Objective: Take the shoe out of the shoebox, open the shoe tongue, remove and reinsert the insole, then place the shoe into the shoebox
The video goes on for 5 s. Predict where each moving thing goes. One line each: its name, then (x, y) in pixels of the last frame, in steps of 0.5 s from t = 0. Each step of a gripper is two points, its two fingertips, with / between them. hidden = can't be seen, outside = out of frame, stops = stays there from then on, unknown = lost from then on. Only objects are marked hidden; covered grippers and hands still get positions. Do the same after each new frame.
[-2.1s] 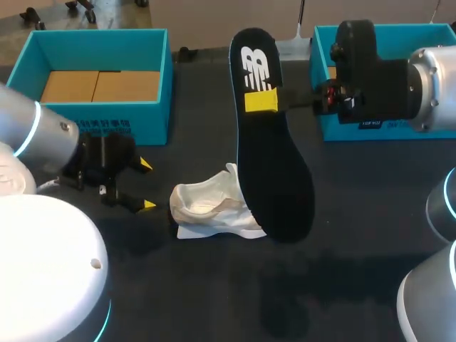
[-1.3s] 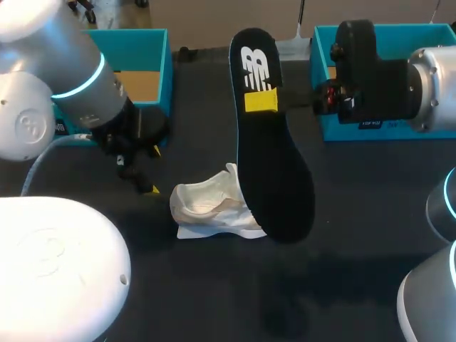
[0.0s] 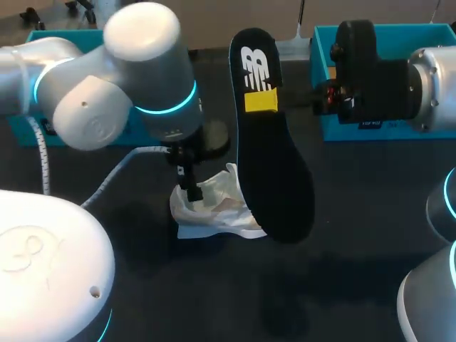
white and beige sneaker: (234, 207) (234, 207) (234, 207) (234, 207) (234, 207) (234, 207) (234, 207) (234, 207) (234, 207) (232, 206) (215, 193)
robot's left gripper: (193, 166)/(198, 199) (188, 166)/(194, 199) (178, 166)/(184, 200) (176, 166)/(182, 201) (189, 159)/(192, 193) (204, 157)/(208, 189) (221, 173)/(223, 193) (224, 180)/(226, 199) (228, 192)/(229, 200) (228, 192)/(228, 193) (217, 180)/(217, 181)

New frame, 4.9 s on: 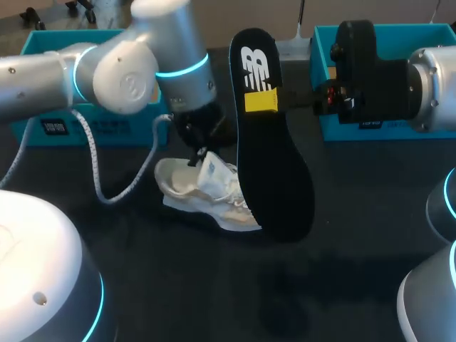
white and beige sneaker: (216, 194) (207, 191) (204, 191) (205, 192) (223, 206) (237, 214) (241, 219) stops
black and blue insole: (269, 141) (269, 141) (269, 141) (269, 141) (269, 141) (269, 141) (269, 141) (269, 141) (269, 141) (278, 133) (287, 124)
robot's left gripper: (219, 180)/(218, 181) (212, 178)/(211, 179) (211, 181)/(210, 181) (216, 182)/(215, 182) (236, 196)/(234, 196) (247, 205)/(246, 205) (250, 211)/(249, 211) (262, 211)/(246, 209) (282, 190)/(244, 188) (294, 153)/(254, 157) (290, 123)/(250, 133)
robot's right gripper: (245, 105)/(245, 105) (245, 105)/(245, 105) (245, 105)/(245, 105) (245, 105)/(245, 105) (245, 105)/(245, 105) (245, 105)/(245, 105) (245, 105)/(245, 105) (245, 105)/(245, 105) (245, 105)/(245, 105) (245, 105)/(245, 105) (265, 84)/(265, 84)

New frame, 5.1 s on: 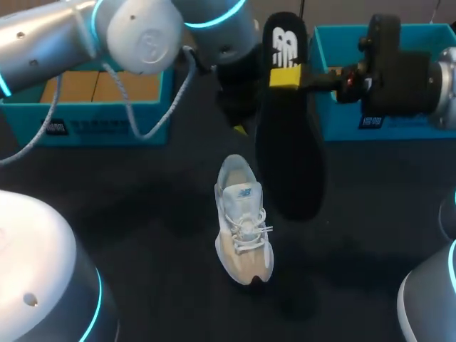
black and blue insole: (289, 123) (306, 109) (302, 95) (297, 90) (293, 92) (283, 97) (274, 102) (261, 106) (243, 109) (229, 111) (224, 109)
robot's left gripper: (288, 119)/(248, 130) (268, 105)/(232, 121) (251, 96)/(223, 120) (250, 84)/(227, 111) (234, 78)/(222, 105) (229, 70)/(220, 98) (228, 67)/(224, 99) (221, 71)/(222, 106) (227, 80)/(230, 114) (231, 87)/(233, 106) (235, 97)/(236, 100)
robot's right gripper: (272, 78)/(272, 79) (294, 64)/(294, 65) (286, 45)/(286, 47) (282, 43)/(282, 44) (283, 41)/(283, 43) (268, 56)/(268, 58) (259, 55)/(259, 57) (256, 69)/(256, 70) (237, 76)/(237, 77) (223, 78)/(223, 79) (223, 78)/(223, 80)

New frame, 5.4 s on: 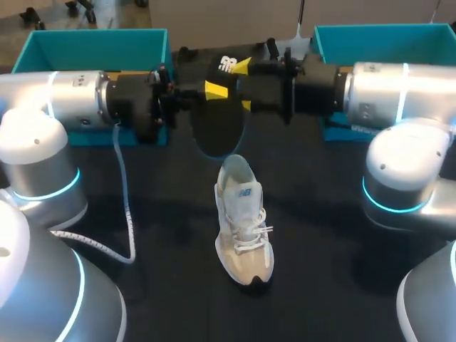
black and blue insole: (219, 108) (205, 104) (202, 102) (203, 99) (203, 93) (204, 86) (203, 81) (205, 82) (207, 93) (206, 100) (204, 107)
robot's left gripper: (226, 95)/(226, 97) (212, 91)/(212, 93) (208, 90)/(208, 93) (213, 84)/(213, 87) (212, 89)/(212, 92) (210, 92)/(210, 95) (210, 89)/(210, 91) (211, 90)/(211, 91) (211, 94)/(210, 94) (211, 91)/(210, 90) (205, 94)/(205, 93)
robot's right gripper: (232, 72)/(234, 97) (251, 76)/(253, 111) (274, 72)/(273, 108) stops

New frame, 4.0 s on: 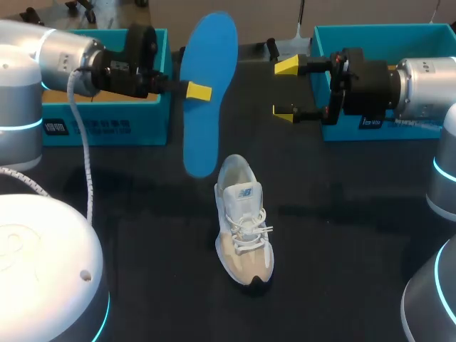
black and blue insole: (207, 93) (206, 100) (204, 107) (207, 113) (214, 113) stops
robot's left gripper: (211, 94)/(210, 94) (211, 91)/(210, 90) (205, 94)/(205, 93) (212, 101)/(211, 100) (219, 101)/(219, 99) stops
robot's right gripper: (275, 73)/(273, 109) (275, 73)/(273, 109) (275, 73)/(273, 109) (275, 73)/(273, 109) (275, 73)/(273, 109) (260, 67)/(269, 100) (238, 52)/(258, 87) (216, 40)/(249, 73) (200, 39)/(244, 63) (190, 47)/(240, 61) (197, 50)/(249, 55)

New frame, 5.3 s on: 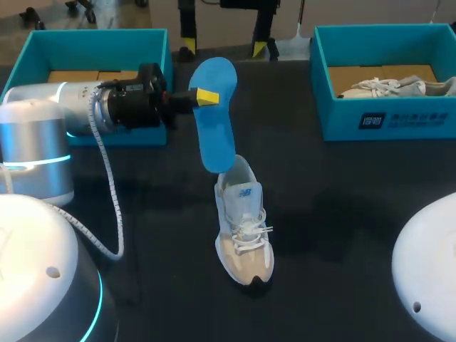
robot's right gripper: (197, 52)/(249, 55) (187, 62)/(239, 61) (181, 61)/(233, 58) (182, 60)/(234, 58) (182, 61)/(234, 58) (182, 50)/(234, 51) (205, 53)/(257, 57) (228, 57)/(277, 67) (243, 61)/(284, 77) (257, 76)/(289, 99) (271, 80)/(289, 107)

